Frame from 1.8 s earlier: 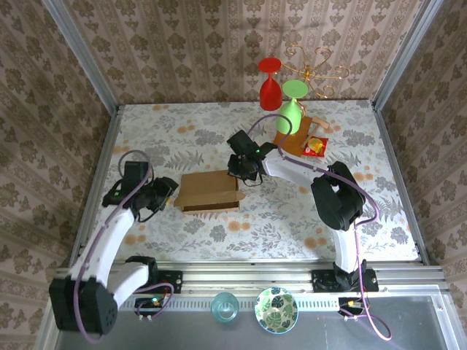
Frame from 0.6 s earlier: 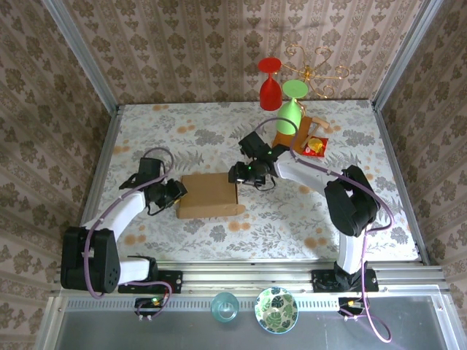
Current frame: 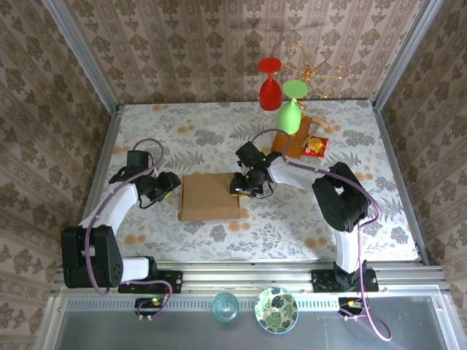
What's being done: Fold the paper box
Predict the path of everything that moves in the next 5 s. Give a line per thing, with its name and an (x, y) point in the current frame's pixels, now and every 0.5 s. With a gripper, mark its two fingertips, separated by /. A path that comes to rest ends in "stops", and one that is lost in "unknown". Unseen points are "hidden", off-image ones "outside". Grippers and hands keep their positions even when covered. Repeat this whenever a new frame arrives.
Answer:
brown cardboard box: (211, 197) (213, 194) (214, 191) (215, 189) (216, 187) (225, 184) (234, 182) (244, 182) (255, 182) stops
robot's left gripper: (172, 191)/(180, 184) (183, 201)/(188, 197) (188, 197)/(189, 197) (189, 197)/(189, 197) (186, 196)/(189, 193) (169, 173)/(176, 164) (181, 162)/(190, 161) (208, 176)/(215, 190) (219, 180)/(224, 199) (229, 179)/(233, 198) (234, 183)/(237, 195)
robot's right gripper: (234, 193)/(240, 194) (234, 192)/(242, 193) (243, 188)/(256, 193) (233, 185)/(244, 191) (226, 182)/(232, 188) (235, 177)/(238, 186) (250, 176)/(252, 186) (263, 180)/(265, 190) (269, 178)/(272, 188) stops

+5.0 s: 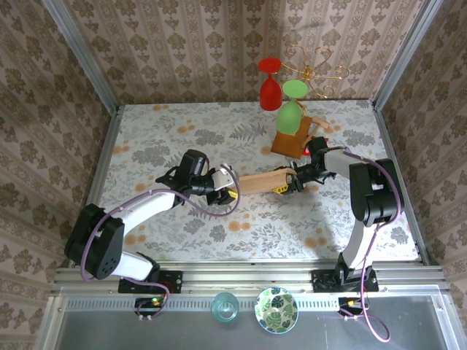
brown cardboard box: (258, 182) (259, 184) (253, 187) (248, 189) (247, 187) stops
robot's left gripper: (234, 183)/(237, 195) (236, 185)/(238, 194) (231, 188)/(233, 196) (224, 187)/(226, 195) (224, 186)/(226, 195) (223, 186)/(225, 195) (223, 183)/(226, 193) (223, 181)/(227, 191) (222, 182)/(226, 192) (222, 181)/(226, 191) (214, 175)/(222, 187)
robot's right gripper: (270, 180)/(273, 190) (277, 178)/(281, 194) (304, 156)/(310, 167) (285, 166)/(295, 165) (277, 171)/(286, 166) (279, 169)/(282, 167) (277, 170)/(277, 169) (276, 169)/(276, 169) (274, 171)/(274, 171) stops

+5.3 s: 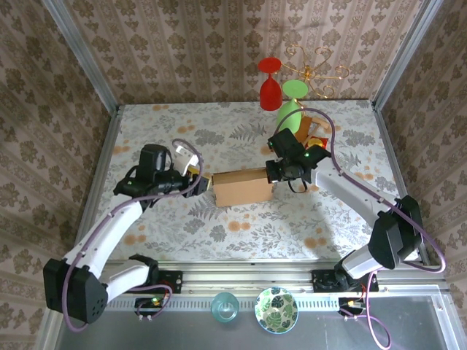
brown cardboard box: (243, 187) (243, 187) (242, 187) (243, 187) (245, 188) (246, 189) (248, 189) (249, 193) (250, 198) (239, 182) (238, 180)
robot's left gripper: (201, 174)/(210, 181) (202, 175)/(210, 180) (205, 175)/(212, 180) (209, 175)/(212, 177) (213, 178)/(214, 178) (215, 178)/(215, 178) (217, 177)/(218, 177) (219, 188)/(219, 188) (218, 183)/(218, 183) (209, 166)/(209, 166) (204, 163)/(204, 163)
robot's right gripper: (273, 173)/(274, 172) (273, 172)/(273, 172) (272, 173)/(272, 173) (272, 173)/(273, 173) (274, 172)/(274, 172) (274, 172)/(275, 172) (276, 172)/(276, 172) (277, 177)/(277, 177) (276, 175)/(277, 175) (265, 163)/(266, 163) (260, 159)/(260, 159)

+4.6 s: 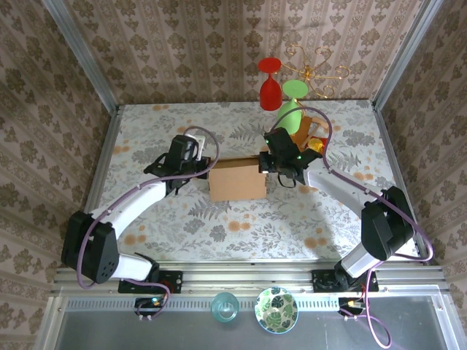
brown cardboard box: (237, 179) (238, 180) (243, 182) (249, 184) (252, 189) (252, 190) (250, 189) stops
robot's left gripper: (207, 163)/(208, 163) (204, 165)/(204, 165) (211, 169)/(212, 170) (215, 172)/(216, 172) (219, 173)/(220, 173) (221, 174)/(222, 174) (216, 174)/(222, 176) (196, 175)/(208, 172) (204, 173)/(213, 162) (215, 178)/(223, 166) (220, 176)/(222, 173)
robot's right gripper: (264, 160)/(264, 160) (260, 160)/(260, 160) (261, 166)/(271, 166) (266, 159)/(276, 172) (282, 171)/(293, 183) (278, 178)/(283, 194) (277, 181)/(279, 192) stops

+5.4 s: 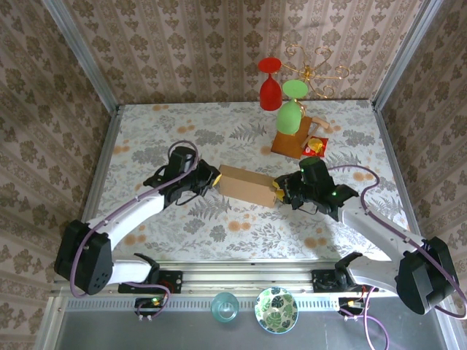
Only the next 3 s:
brown cardboard box: (247, 186) (241, 202) (238, 219) stops
robot's left gripper: (219, 176)/(219, 174) (212, 182)/(212, 181) (202, 201)/(204, 199) (151, 179)/(171, 164) (133, 192)/(160, 189) (140, 168)/(165, 167) (139, 169)/(164, 167)
robot's right gripper: (275, 184)/(277, 191) (272, 181)/(278, 186) (272, 200)/(279, 203) (306, 167)/(334, 175) (316, 177)/(343, 179) (313, 164)/(338, 164) (313, 163)/(338, 164)

